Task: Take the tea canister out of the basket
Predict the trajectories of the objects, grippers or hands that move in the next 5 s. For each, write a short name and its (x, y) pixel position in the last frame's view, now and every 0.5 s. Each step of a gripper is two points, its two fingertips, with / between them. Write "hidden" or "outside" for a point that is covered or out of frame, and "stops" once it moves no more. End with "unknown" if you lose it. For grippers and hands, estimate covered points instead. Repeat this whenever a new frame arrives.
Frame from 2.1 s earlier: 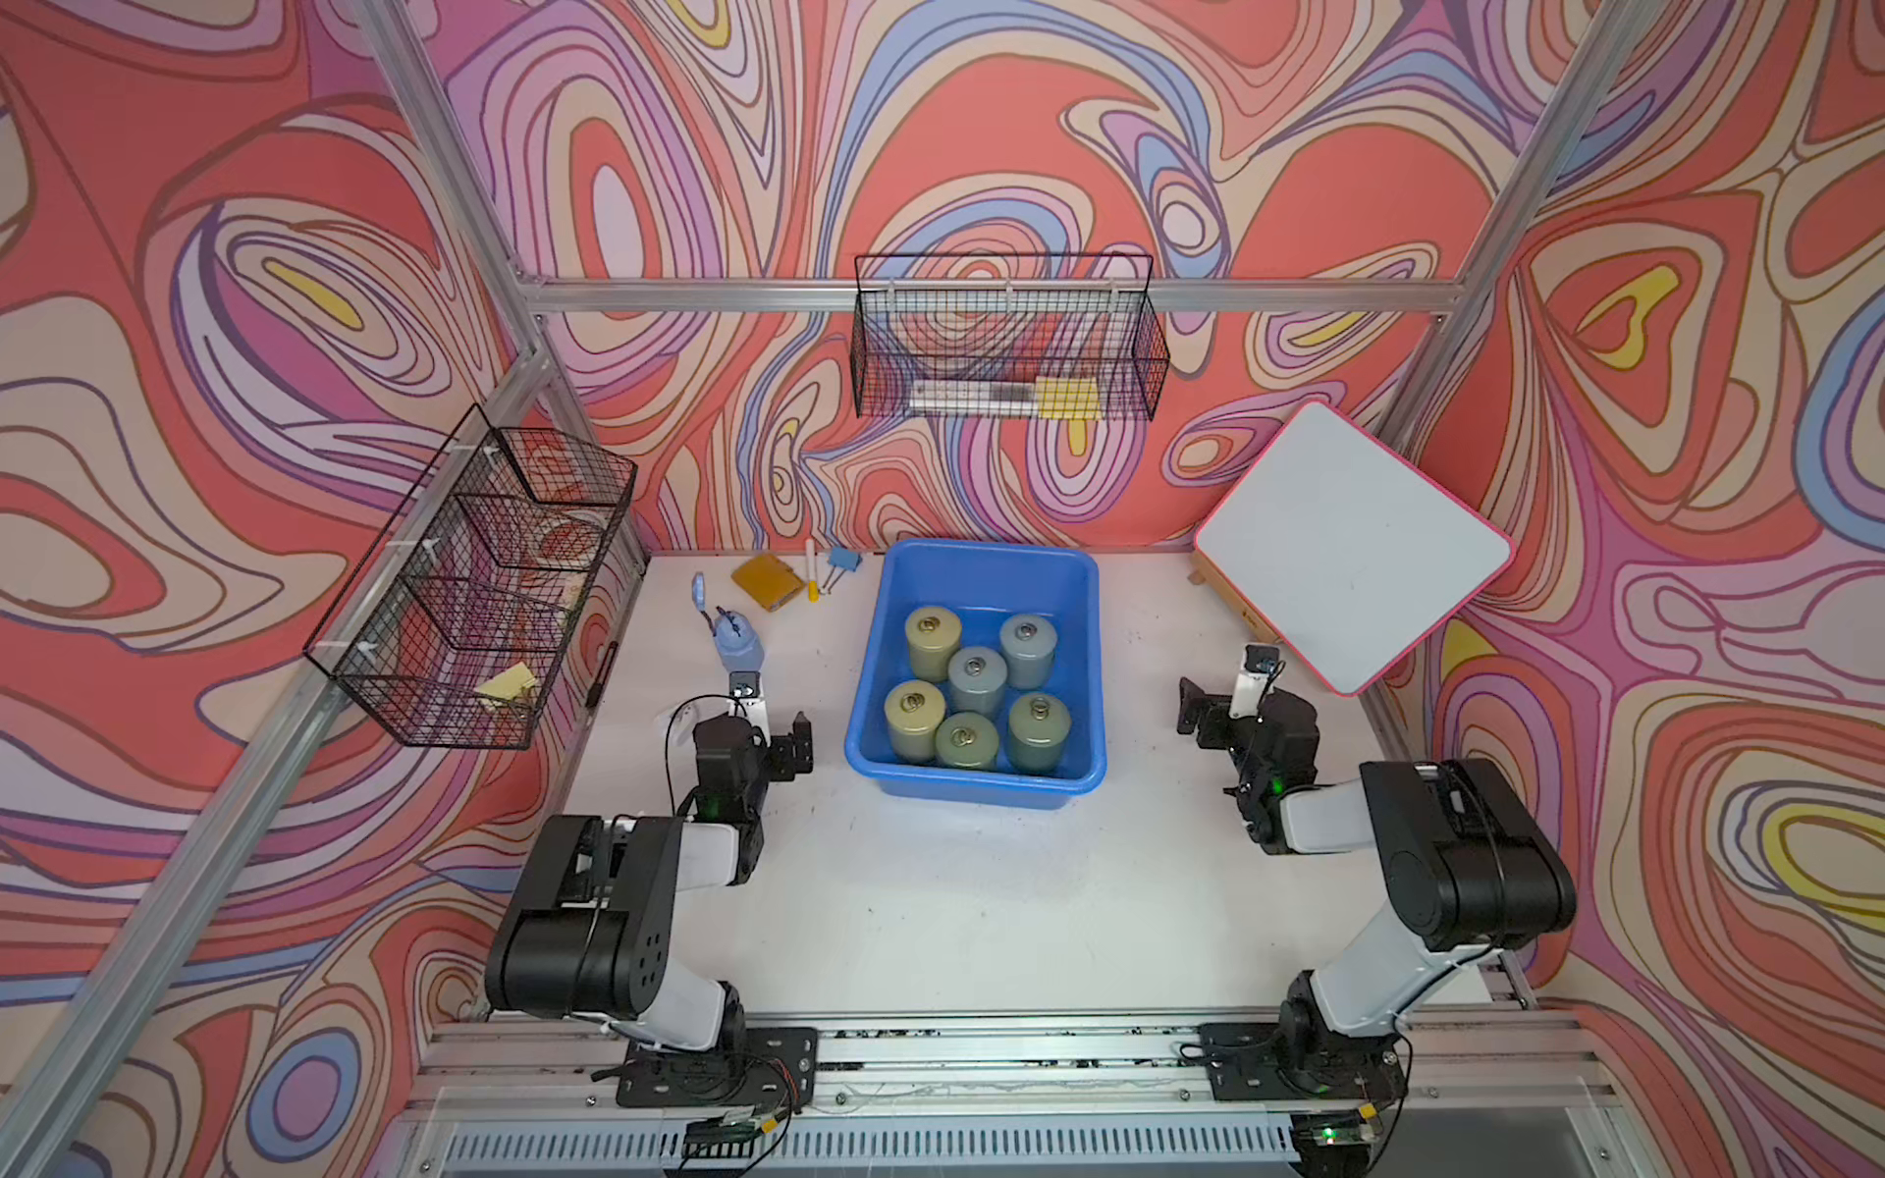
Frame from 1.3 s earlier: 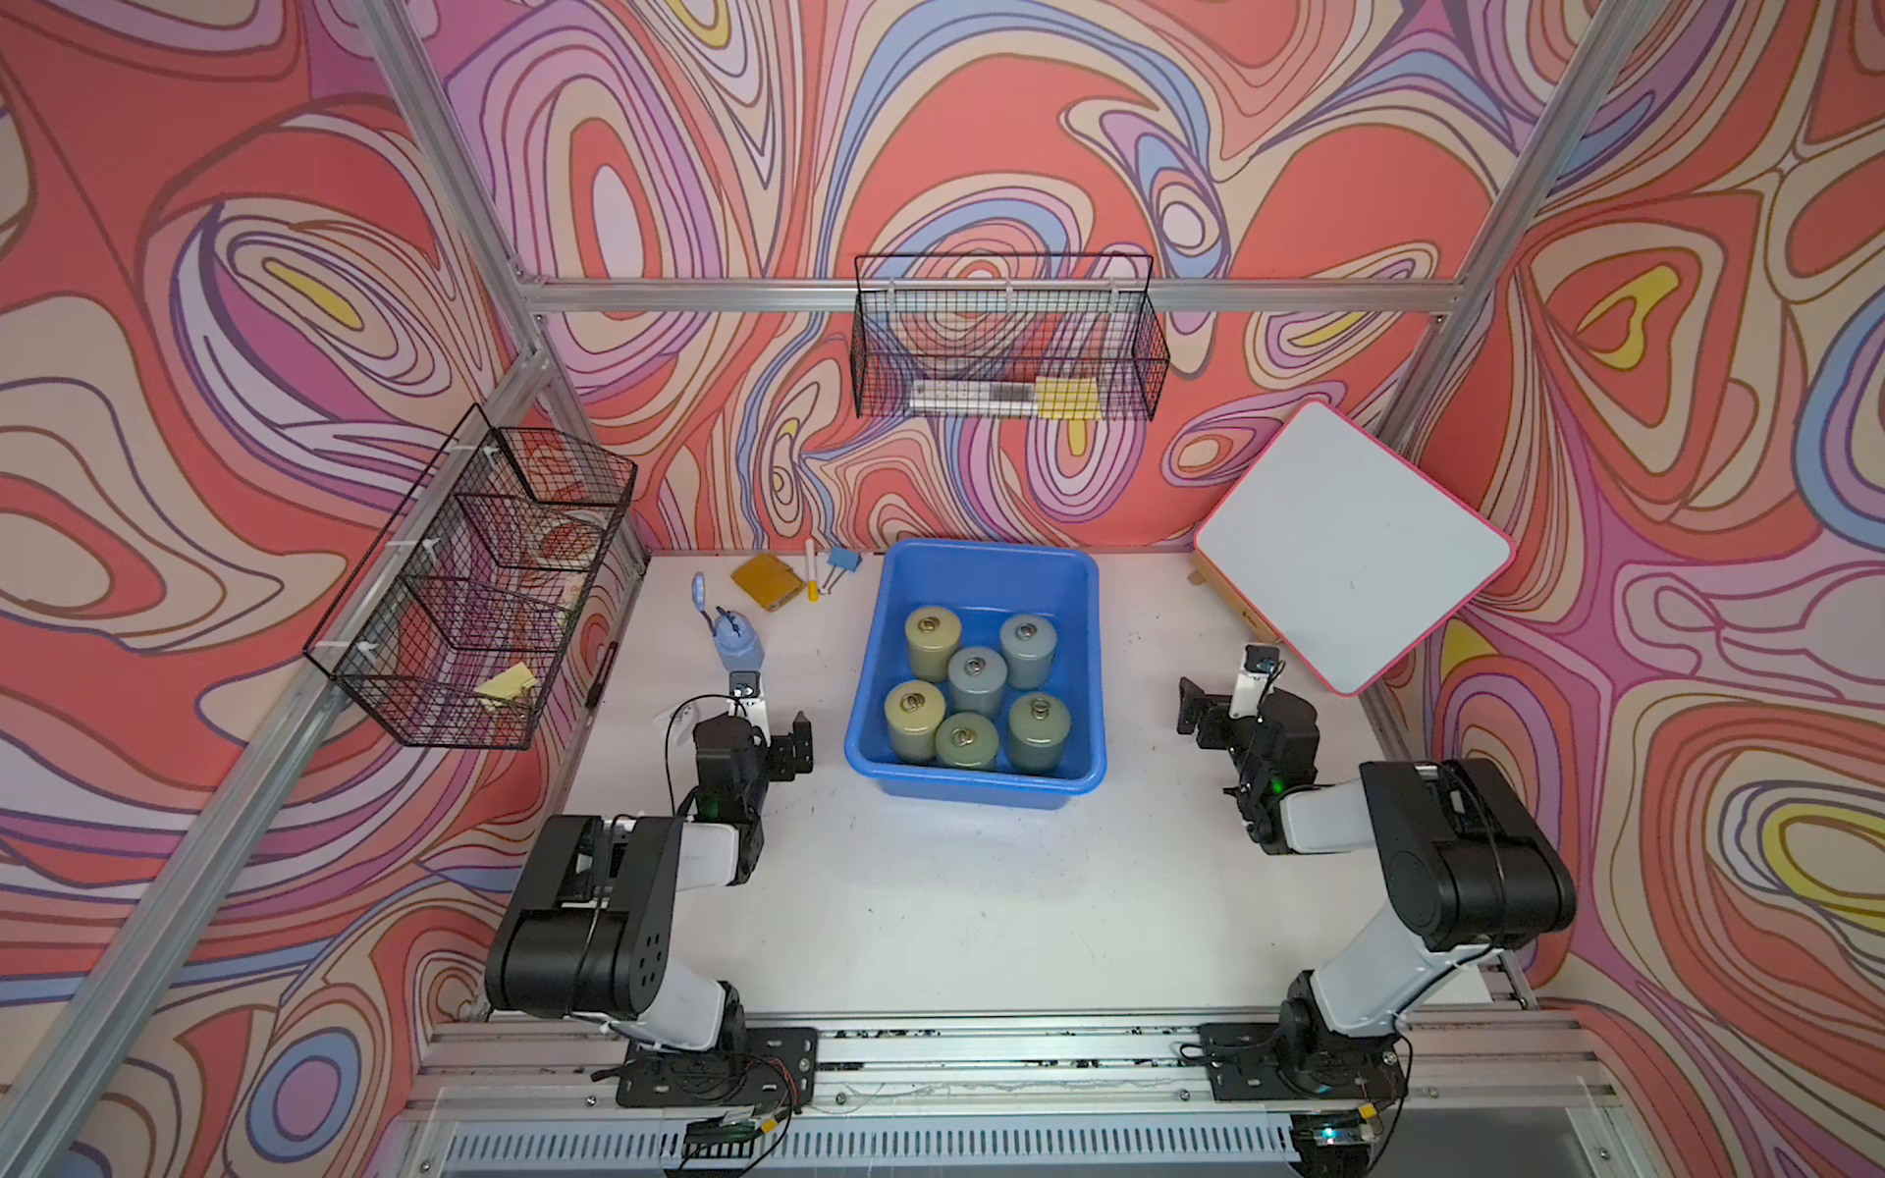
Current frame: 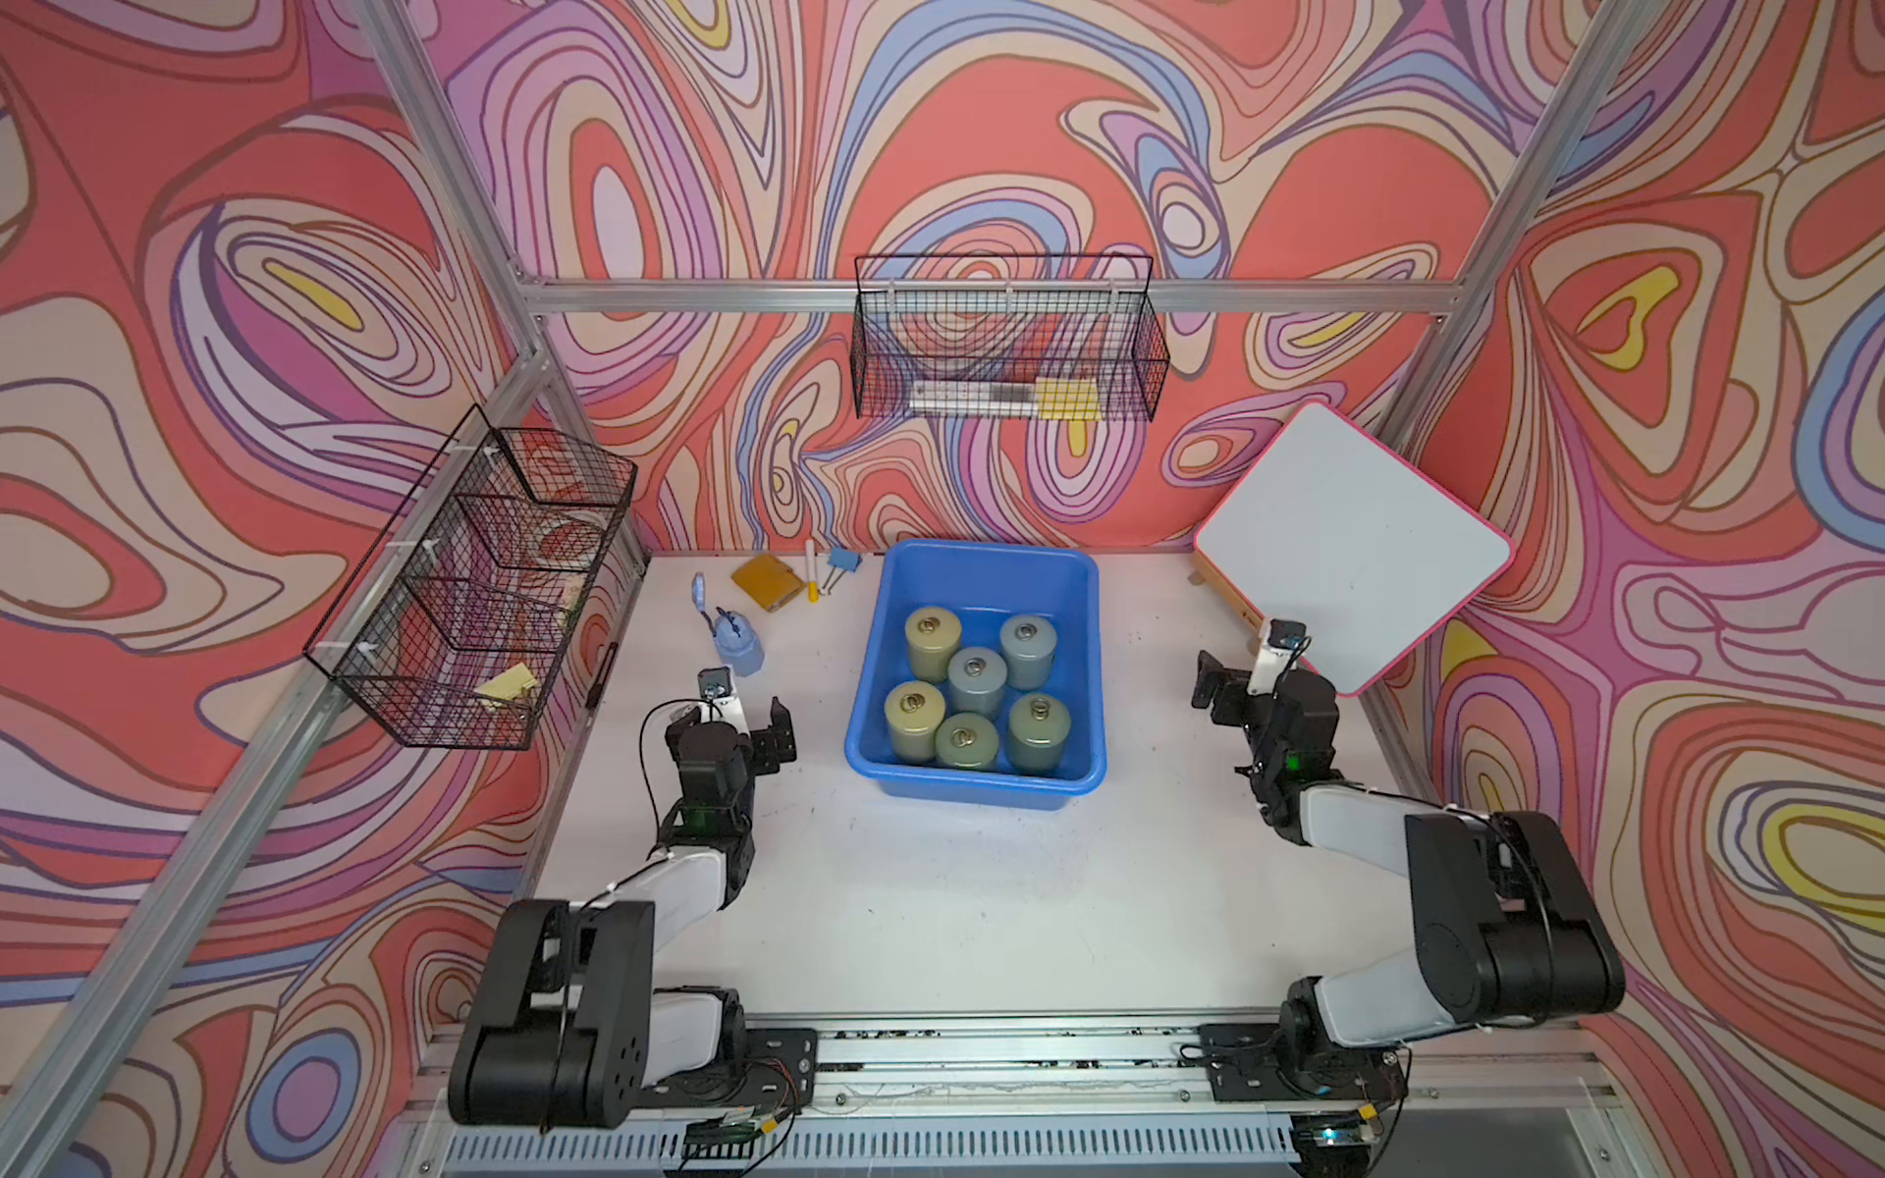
robot's left gripper: (701, 709)/(776, 700) (657, 710)/(732, 675) (752, 708)/(814, 686) (809, 717)/(863, 700) stops
robot's right gripper: (1203, 656)/(1274, 664) (1202, 596)/(1270, 608) (1104, 603)/(1163, 608) (1003, 641)/(1065, 635) (954, 681)/(1017, 668) (952, 682)/(1015, 671) (951, 686)/(1009, 675) (951, 681)/(1005, 670) stops

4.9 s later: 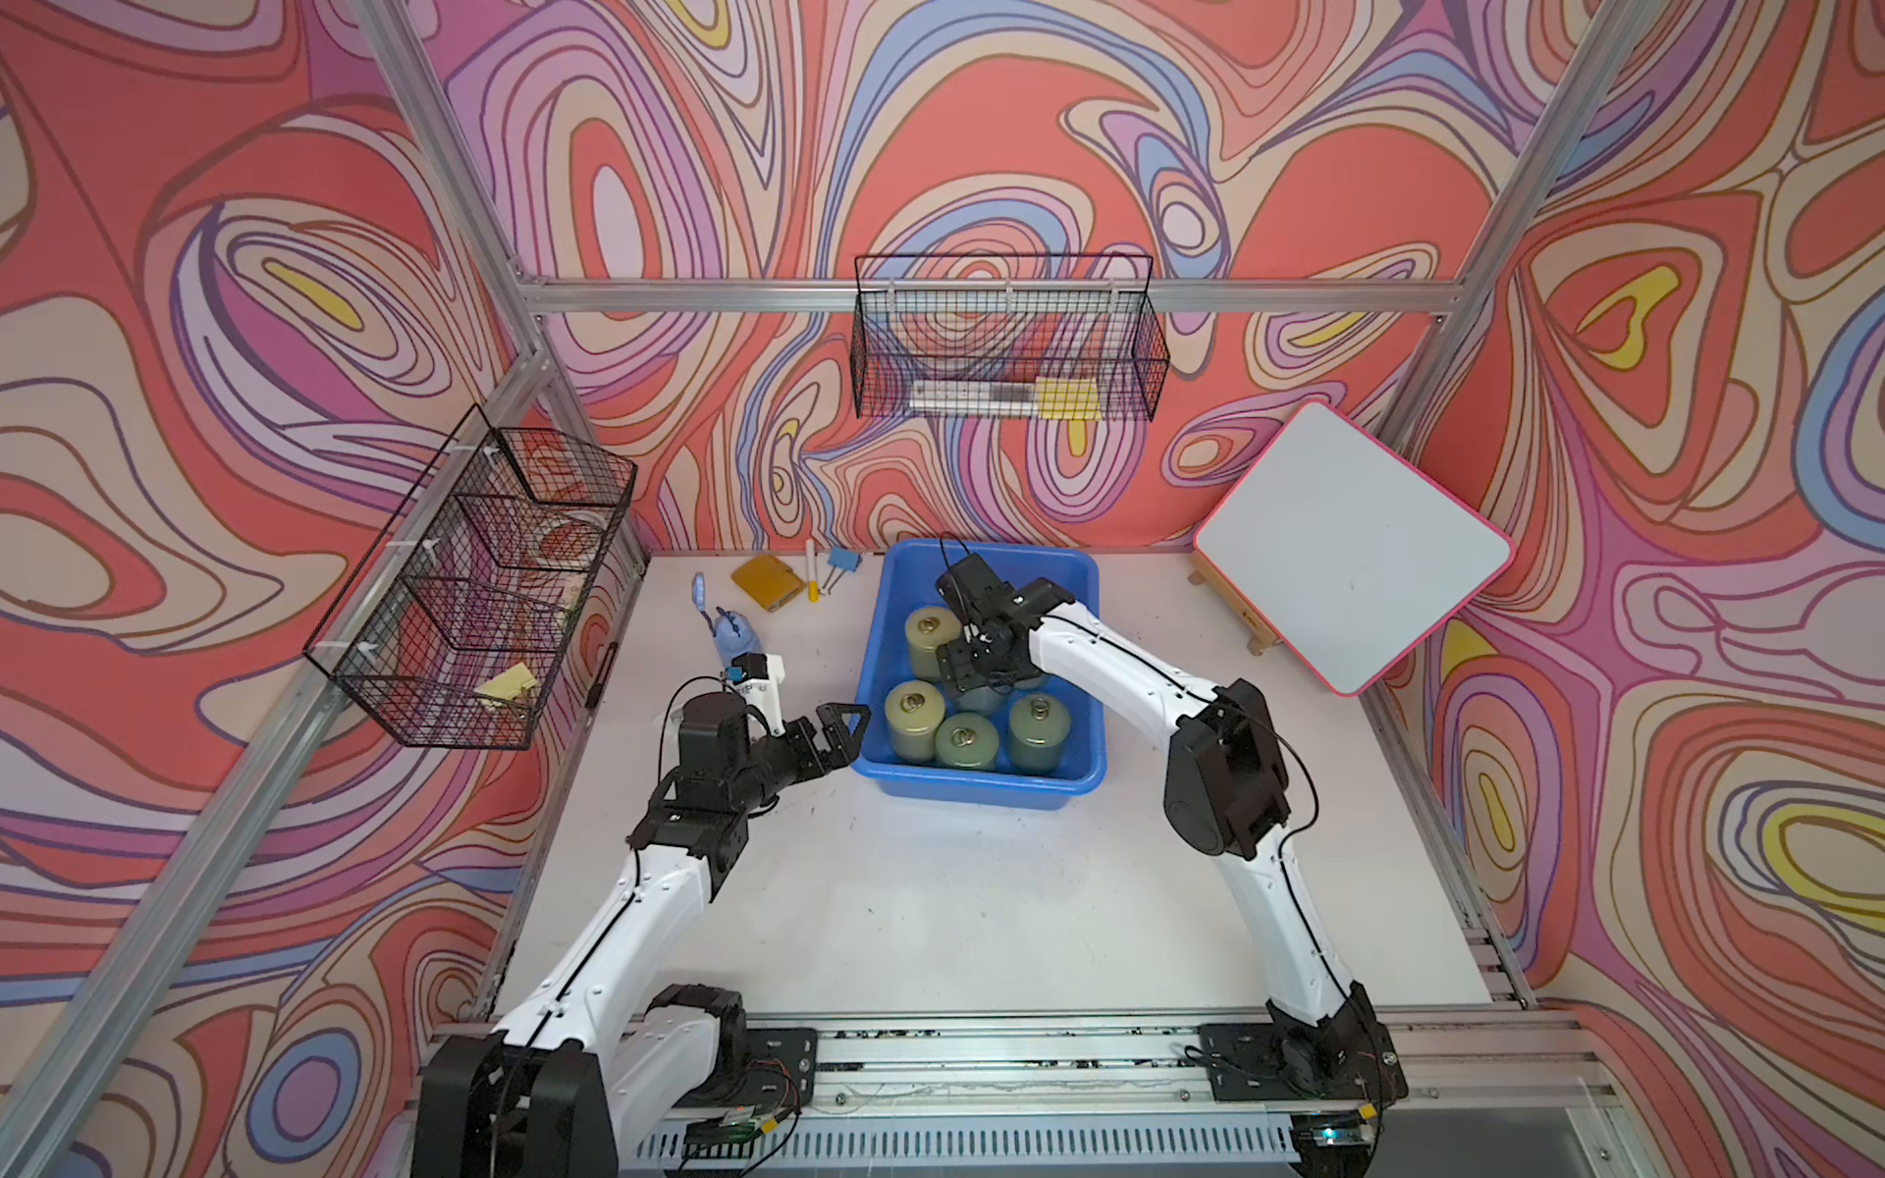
blue-grey tea canister: (975, 677) (977, 666) (980, 672) (972, 737) hidden hidden hidden hidden hidden hidden (919, 898)
robot's left gripper: (816, 729)/(868, 712) (816, 729)/(868, 711) (809, 727)/(862, 709) (797, 728)/(854, 709) (781, 740)/(841, 721) stops
robot's right gripper: (952, 679)/(1007, 666) (954, 656)/(1012, 642) (960, 664)/(1022, 645) (956, 743)/(1020, 713) (926, 858)/(988, 814) (892, 892)/(952, 849) (891, 915)/(948, 871) (886, 911)/(943, 868) (893, 917)/(949, 875) (887, 921)/(953, 871) (890, 859)/(962, 814)

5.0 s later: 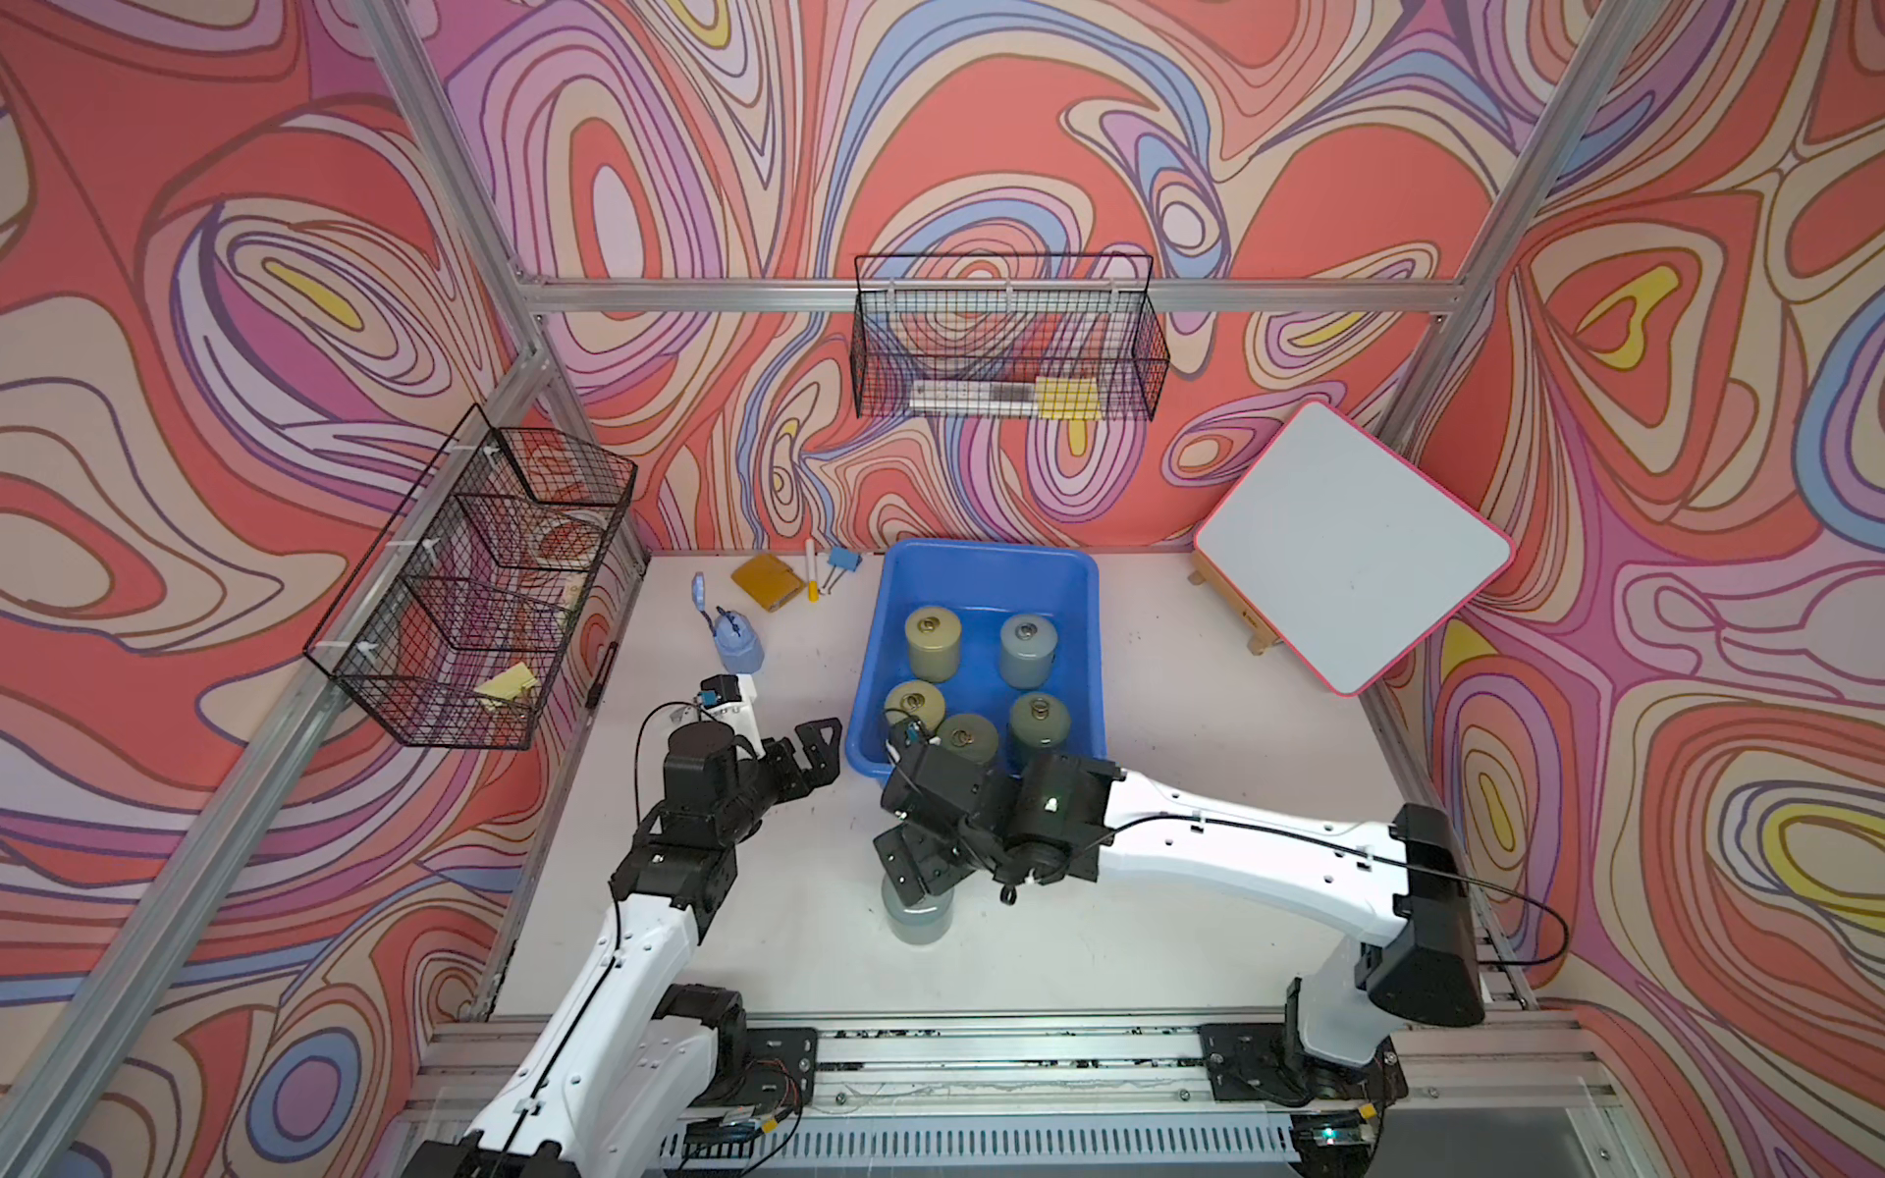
robot's left gripper: (777, 743)/(838, 724) (814, 693)/(869, 681) (826, 690)/(878, 676) (804, 702)/(861, 685) stops
robot's right gripper: (890, 859)/(962, 814) (981, 727)/(1054, 705) (996, 662)/(1064, 647) (1004, 649)/(1069, 639) (998, 642)/(1062, 635) (996, 645)/(1061, 647) (999, 636)/(1060, 642) (1002, 640)/(1056, 644) (1002, 640)/(1056, 644) (1007, 624)/(1062, 626) (998, 615)/(1058, 614)

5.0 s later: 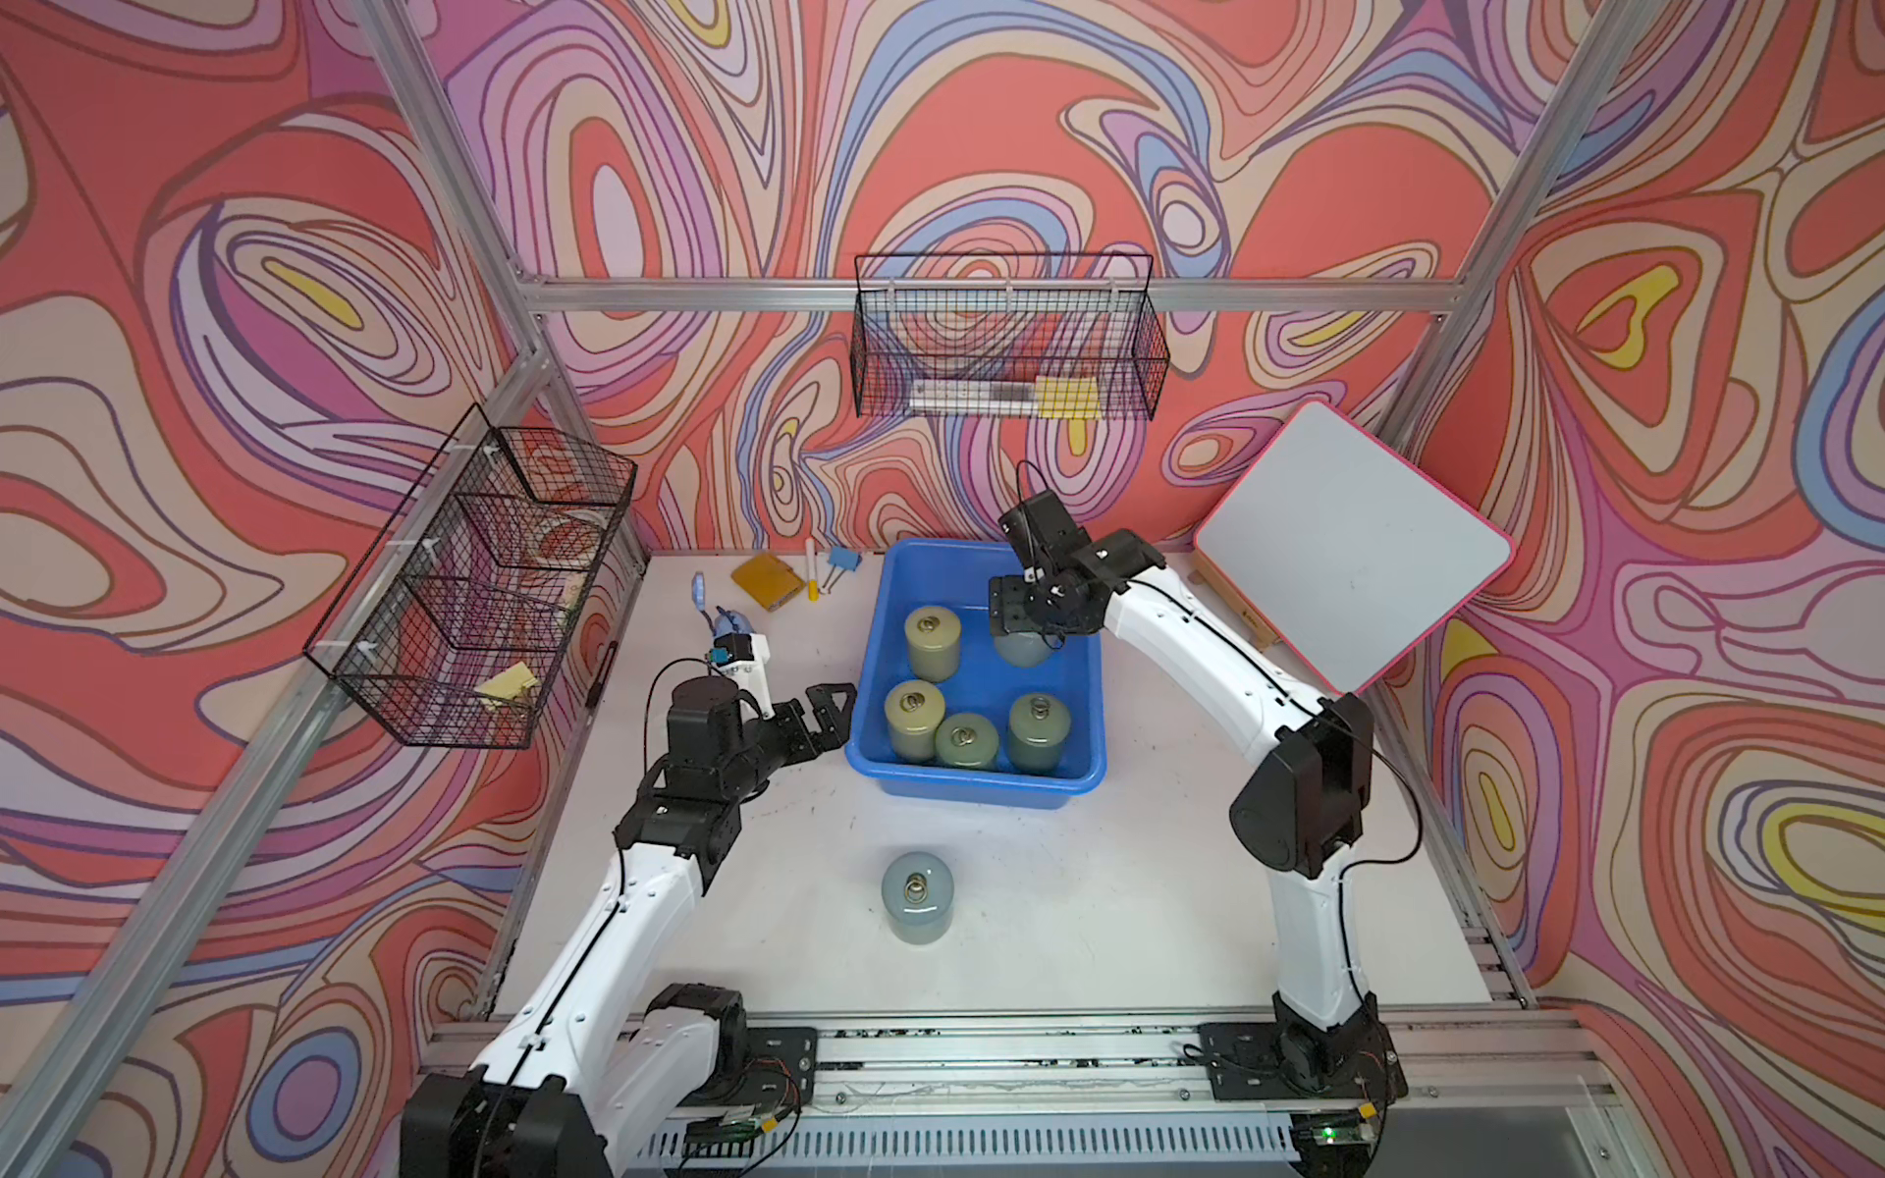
blue-grey tea canister: (1022, 630) (1019, 669) (1022, 754) (1016, 842) (1009, 872) (1003, 882) stops
robot's left gripper: (795, 708)/(853, 691) (788, 706)/(849, 690) (786, 706)/(846, 691) (785, 707)/(845, 692) (783, 707)/(844, 691) (783, 706)/(844, 691) (782, 706)/(843, 690) (781, 706)/(843, 690) (781, 706)/(842, 690) (790, 652)/(854, 636) (866, 644)/(935, 637)
robot's right gripper: (998, 615)/(1058, 614) (987, 660)/(1051, 651) (994, 750)/(1060, 732) (981, 844)/(1045, 814) (977, 871)/(1040, 843) (970, 882)/(1031, 856) (968, 886)/(1029, 862) (962, 888)/(1032, 862) (962, 875)/(1037, 849) (995, 814)/(1073, 792) (1071, 730)/(1153, 716)

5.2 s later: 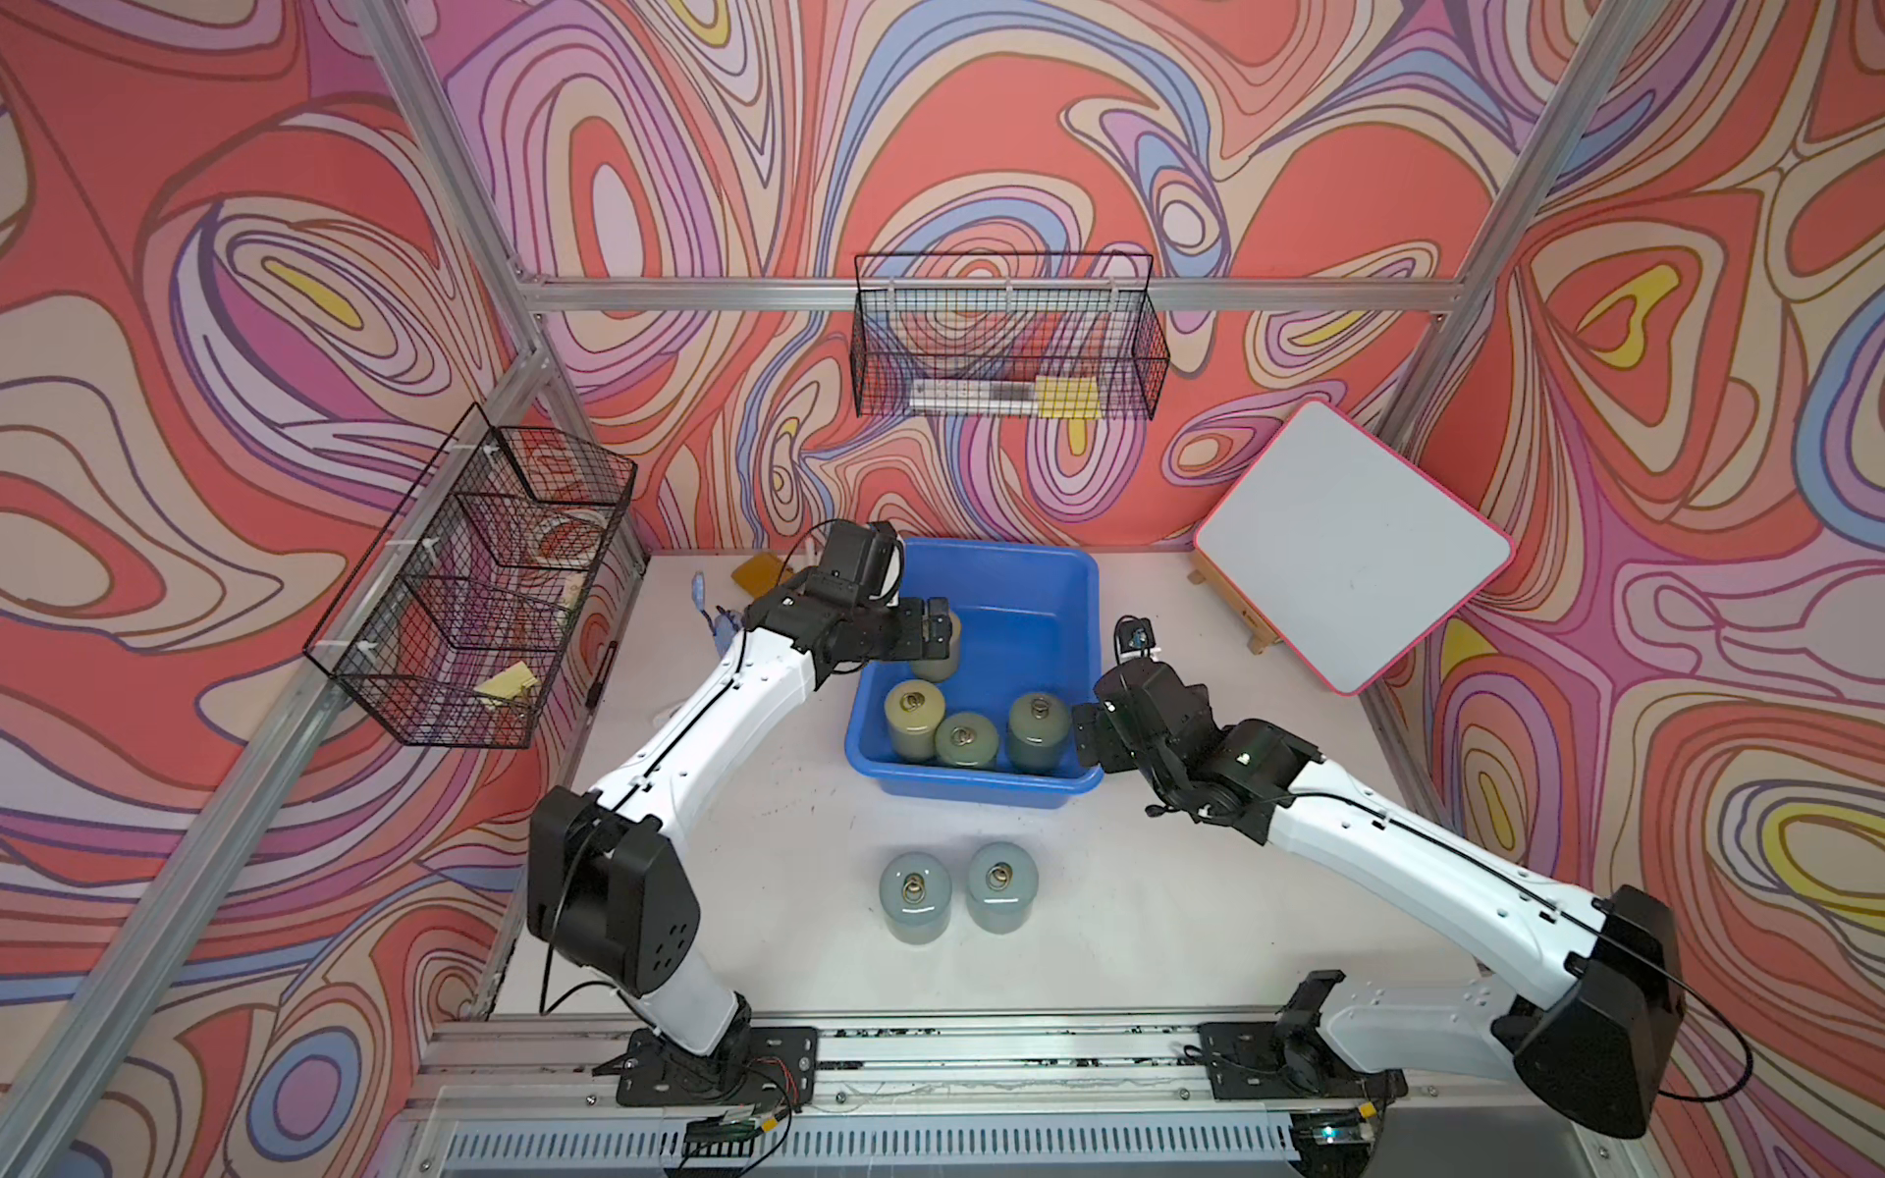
yellow-green tea canister: (934, 642) (934, 642) (934, 642) (934, 642) (934, 642) (934, 642) (938, 641) (948, 629) (968, 625) (993, 639) hidden
robot's left gripper: (879, 633)/(951, 631) (892, 631)/(961, 629) (901, 635)/(968, 627) (907, 638)/(971, 629) (905, 644)/(965, 634) (908, 641)/(962, 633) (913, 639)/(968, 633) (920, 621)/(977, 618) (936, 610)/(996, 613) (967, 631)/(1032, 643) (991, 697)/(1058, 723)
robot's right gripper: (1084, 714)/(1166, 701) (1097, 701)/(1176, 692) (1094, 704)/(1172, 696) (1093, 704)/(1170, 696) (1092, 705)/(1169, 697) (1093, 704)/(1170, 697) (1094, 704)/(1171, 696) (1101, 698)/(1179, 693) (1111, 693)/(1190, 689) (1135, 688)/(1215, 691) (1147, 684)/(1227, 690)

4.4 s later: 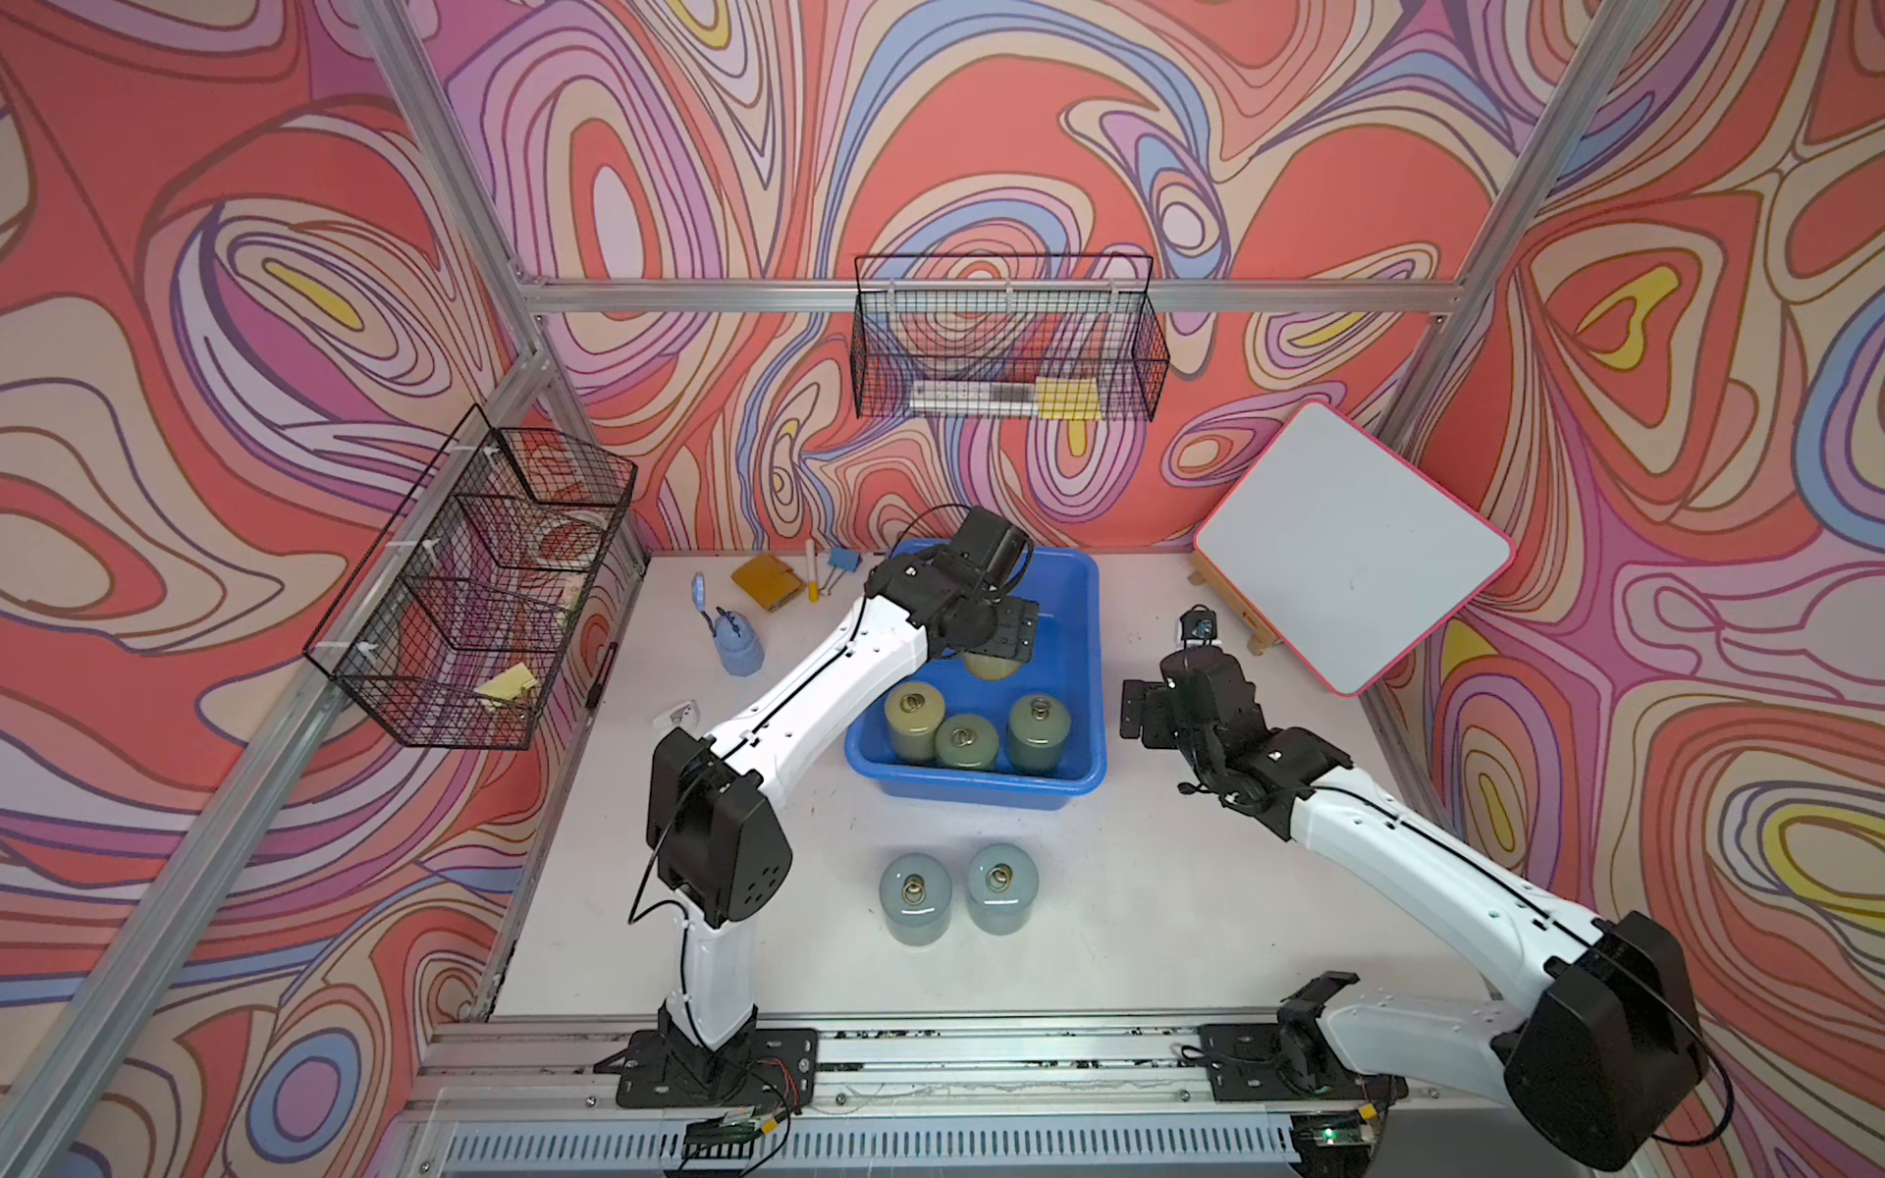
yellow-green tea canister: (993, 639) hidden hidden hidden hidden hidden hidden hidden (1116, 883) stops
robot's left gripper: (961, 623)/(1026, 633) (985, 686)/(1051, 709) (1029, 742)/(1096, 780) (1079, 797)/(1144, 846) (1097, 838)/(1157, 889) (1096, 854)/(1153, 904) (1090, 861)/(1146, 911) (1092, 851)/(1157, 909) (1104, 833)/(1173, 892) (1073, 744)/(1151, 795) (886, 672)/(966, 687)
robot's right gripper: (1131, 689)/(1211, 691) (1144, 685)/(1224, 690) (1159, 680)/(1240, 689) (1196, 675)/(1276, 694) (1205, 674)/(1282, 696) (1205, 672)/(1283, 695) (1205, 672)/(1283, 695) (1207, 670)/(1284, 694) (1210, 675)/(1287, 698) (1174, 663)/(1245, 675) (1112, 666)/(1173, 670)

